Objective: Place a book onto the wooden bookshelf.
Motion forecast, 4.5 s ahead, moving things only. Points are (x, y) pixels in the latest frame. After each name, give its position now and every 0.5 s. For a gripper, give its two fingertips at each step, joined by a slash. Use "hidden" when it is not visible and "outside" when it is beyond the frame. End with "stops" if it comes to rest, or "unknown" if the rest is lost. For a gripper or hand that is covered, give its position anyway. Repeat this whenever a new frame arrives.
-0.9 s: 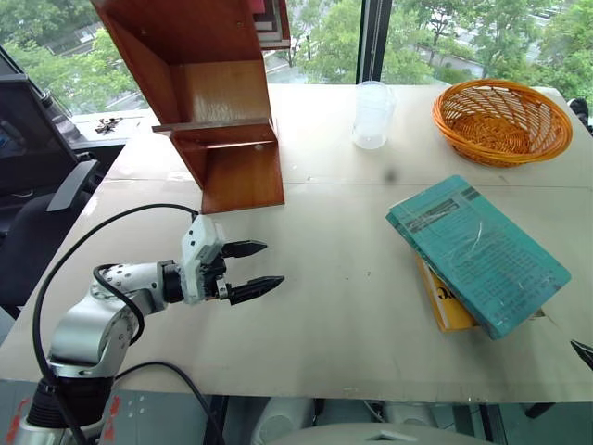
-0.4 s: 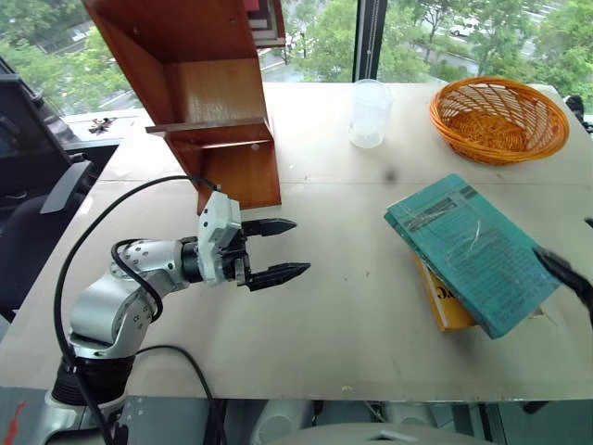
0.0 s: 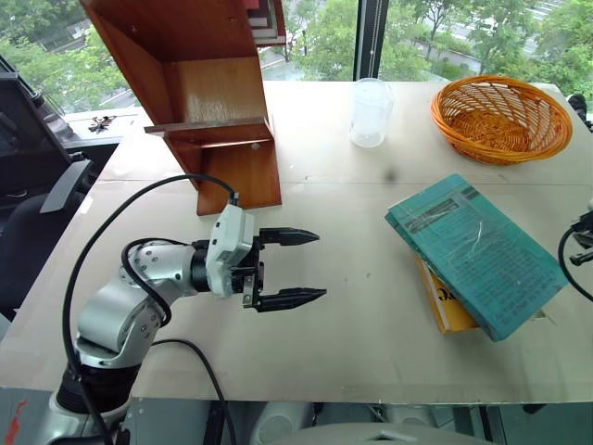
teal book: (475, 250) (444, 247) (444, 247) (448, 248) (425, 238) (392, 112) (314, 41) (229, 92) (220, 106) (223, 108)
left gripper: (320, 237)/(327, 291) (321, 244)/(328, 298) (334, 252)/(349, 264) (398, 243)/(412, 239) (392, 234)/(399, 230) (341, 139)/(347, 134) (285, 72)/(286, 59) (253, 92)/(247, 61) (261, 129)/(266, 139) (269, 202)/(283, 225)
right gripper: (530, 261)/(542, 243) (475, 263)/(482, 249) (516, 298)/(550, 263) (545, 323)/(587, 281) (536, 322)/(579, 277) (505, 263)/(543, 220) (490, 223)/(524, 179) (485, 208)/(517, 157) (481, 202)/(514, 150) (488, 228)/(524, 181)

